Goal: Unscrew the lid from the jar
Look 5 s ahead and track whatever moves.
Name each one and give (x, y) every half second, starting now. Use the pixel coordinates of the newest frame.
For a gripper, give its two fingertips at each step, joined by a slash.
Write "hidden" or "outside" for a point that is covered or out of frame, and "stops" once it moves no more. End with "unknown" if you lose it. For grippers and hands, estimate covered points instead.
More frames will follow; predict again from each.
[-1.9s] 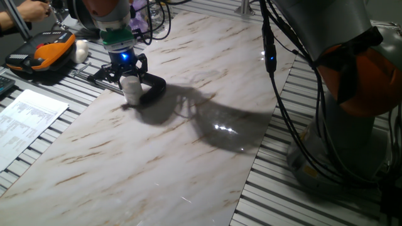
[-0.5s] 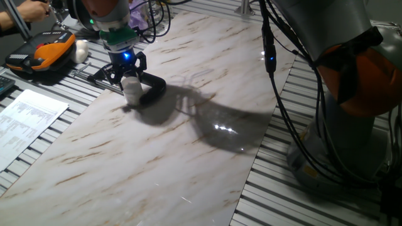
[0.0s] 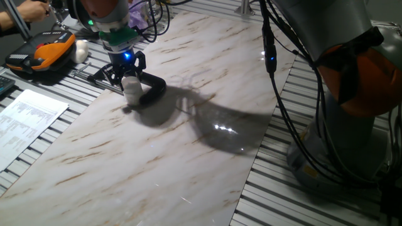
gripper: (122, 88)/(137, 80) (122, 88)/(137, 80) (123, 88)/(136, 78) (124, 89)/(135, 78) (124, 89)/(134, 78) (125, 89)/(133, 77) (126, 90)/(132, 77) stops

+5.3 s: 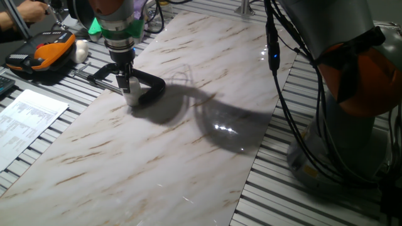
gripper: (126, 90)/(130, 78) (126, 90)/(130, 78) (125, 91)/(130, 78) (122, 89)/(132, 72) (121, 83)/(133, 69) (119, 83)/(134, 70) (120, 82)/(136, 71) (119, 81)/(137, 72) (120, 80)/(136, 74) (121, 79)/(136, 76) (119, 79)/(140, 77)

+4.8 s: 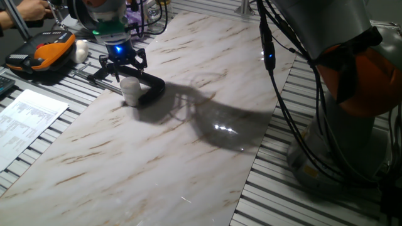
gripper: (119, 79)/(139, 76) (120, 79)/(140, 79) (119, 77)/(141, 80) (118, 76)/(141, 81) (120, 76)/(140, 83) (121, 75)/(138, 85) (125, 76)/(135, 86) stops

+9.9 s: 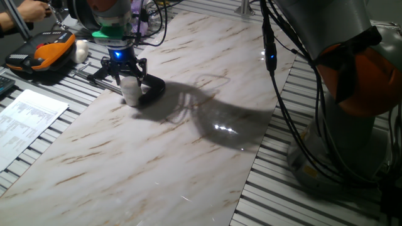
gripper: (120, 83)/(138, 84) (120, 84)/(138, 83) (119, 84)/(138, 82) (120, 85)/(137, 81) (120, 86)/(137, 80) (120, 86)/(136, 79) (121, 87)/(135, 78) (122, 88)/(135, 78) (123, 88)/(133, 78) stops

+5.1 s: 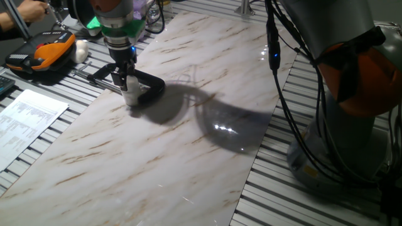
gripper: (124, 88)/(131, 77) (124, 89)/(131, 77) (125, 89)/(130, 77) (125, 89)/(129, 77) (125, 88)/(128, 76) (125, 89)/(129, 76) (125, 89)/(129, 77) (124, 89)/(130, 76) (121, 87)/(130, 73) (119, 83)/(131, 71) (118, 81)/(132, 71)

